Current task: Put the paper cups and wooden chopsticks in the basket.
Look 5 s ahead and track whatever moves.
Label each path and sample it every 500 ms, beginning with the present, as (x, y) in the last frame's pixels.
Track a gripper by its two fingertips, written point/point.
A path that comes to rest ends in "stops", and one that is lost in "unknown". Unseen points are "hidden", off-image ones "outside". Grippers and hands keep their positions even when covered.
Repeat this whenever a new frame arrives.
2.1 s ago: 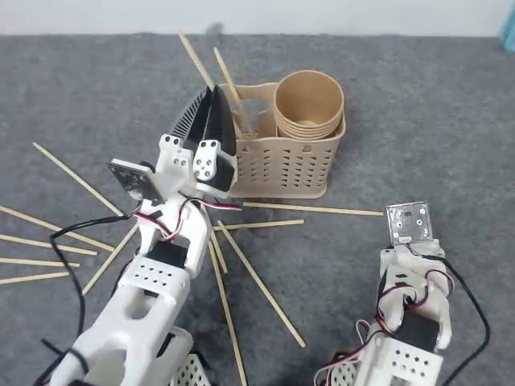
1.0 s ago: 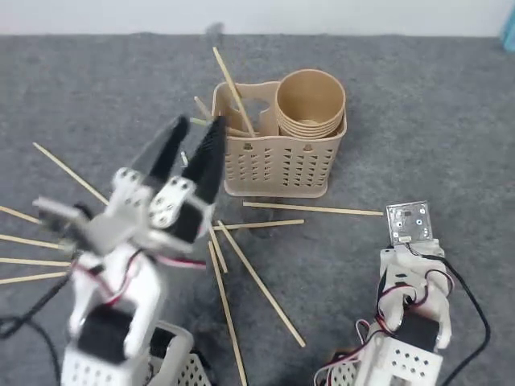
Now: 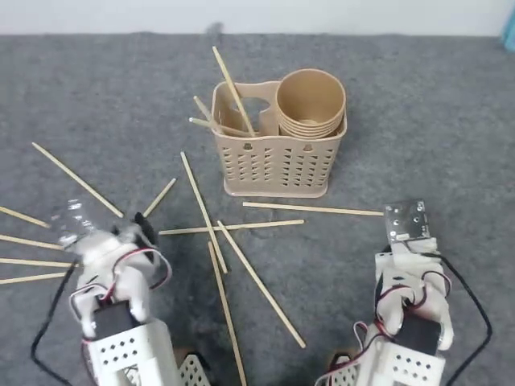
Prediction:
wooden chopstick: (313, 209) (313, 209) (313, 209) (313, 209) (313, 211) (311, 219) (308, 219) (304, 219) (302, 218) stops
left gripper: (117, 227)/(138, 213) (121, 226)/(136, 218) (125, 226)/(133, 223) stops
right gripper: (388, 253)/(401, 254) (385, 243)/(403, 244) (383, 233)/(406, 235) (376, 207)/(395, 217) (373, 201)/(386, 217) (371, 202)/(382, 216) (369, 208)/(377, 216) (367, 214)/(372, 217) (364, 210)/(369, 213) (360, 207)/(365, 209) (366, 208)/(372, 210)

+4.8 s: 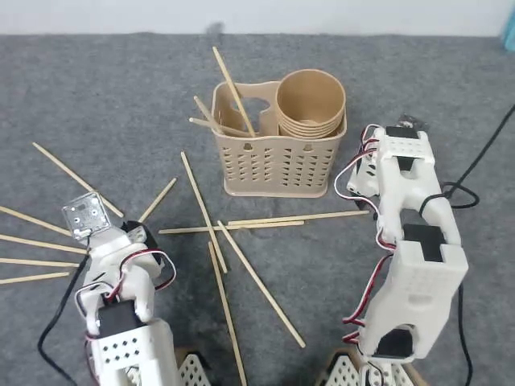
wooden chopstick: (299, 218) (299, 219) (299, 219) (299, 219) (299, 219) (299, 219) (299, 219) (306, 226) (341, 249) (398, 244) (414, 243)
right gripper: (360, 207)/(365, 209) (375, 210)/(381, 213) (372, 211)/(378, 213) (365, 207)/(378, 212) (365, 203)/(381, 213) (364, 202)/(379, 217) (356, 208)/(370, 223) (358, 210)/(368, 222) (385, 213)/(391, 219) (451, 207)/(456, 212) (476, 199)/(481, 205)

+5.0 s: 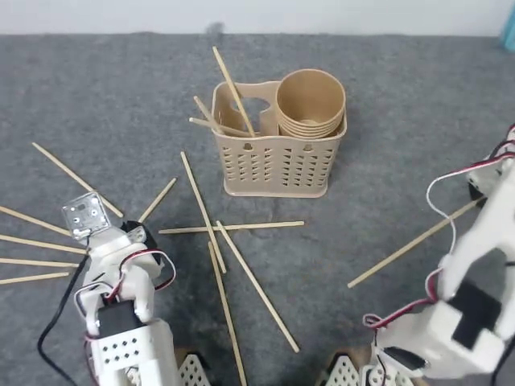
wooden chopstick: (414, 243) (398, 241) (391, 219) (408, 129) (396, 70) (316, 79) (265, 94) (259, 114) (258, 123) (264, 117) (270, 111)
right gripper: (476, 199)/(481, 205) (453, 195)/(459, 200) (442, 174)/(449, 179) (468, 100)/(480, 103) (466, 60)/(480, 61) (354, 43)/(365, 44) (280, 47)/(290, 47) (264, 83)/(273, 82) (254, 114)/(269, 110) (252, 139)/(277, 130) (249, 165)/(285, 150)

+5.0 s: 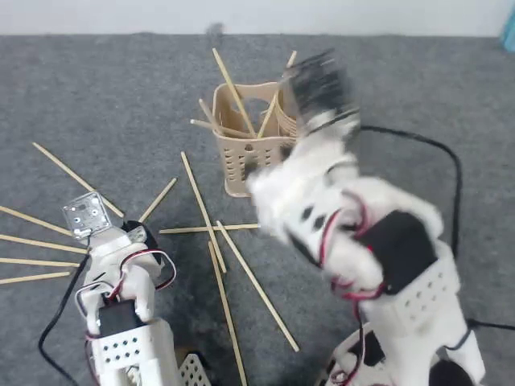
left gripper: (124, 224)/(131, 221) (90, 235)/(97, 230) (57, 245)/(64, 240) (38, 244)/(43, 239) (35, 231)/(40, 226) (29, 225)/(35, 220) outside outside outside outside outside
right gripper: (249, 165)/(285, 150) (256, 210)/(282, 197) (262, 255)/(279, 245) (268, 276)/(279, 268) (272, 269)/(283, 261) stops

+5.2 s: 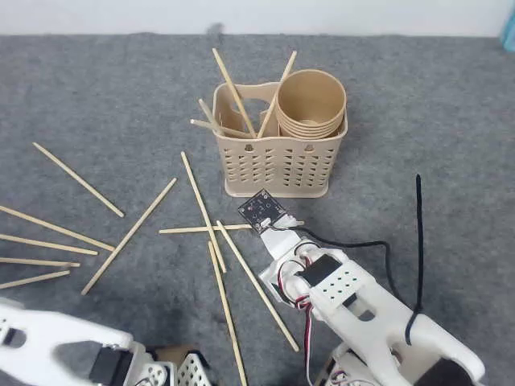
wooden chopstick: (3, 286) hidden hidden hidden hidden (43, 264) (77, 218) (89, 176) (96, 145) (113, 89) (210, 79)
left gripper: outside outside outside outside outside outside (2, 133)/(10, 125) (18, 102)/(27, 96) (27, 83)/(36, 79) (51, 55)/(64, 52) (156, 27)/(168, 23)

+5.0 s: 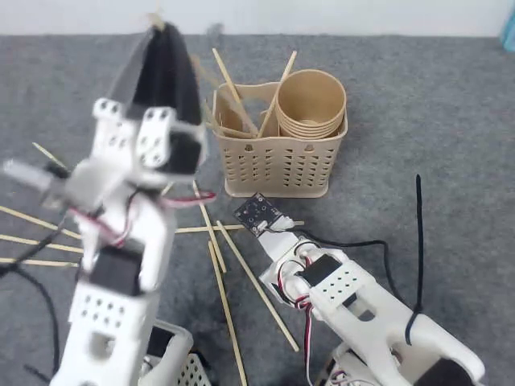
wooden chopstick: (210, 79) (229, 74) (242, 121) (242, 133) (233, 129) stops
wooden chopstick: (8, 261) (8, 261) (8, 261) (8, 261) hidden (8, 261) (8, 261) (8, 261) (8, 261) (6, 273) (1, 277)
left gripper: (156, 27)/(168, 23) (197, 18)/(208, 18) (217, 68)/(238, 68) (174, 84)/(226, 80) (64, 122)/(123, 98) (9, 200)/(20, 175) outside outside outside outside outside

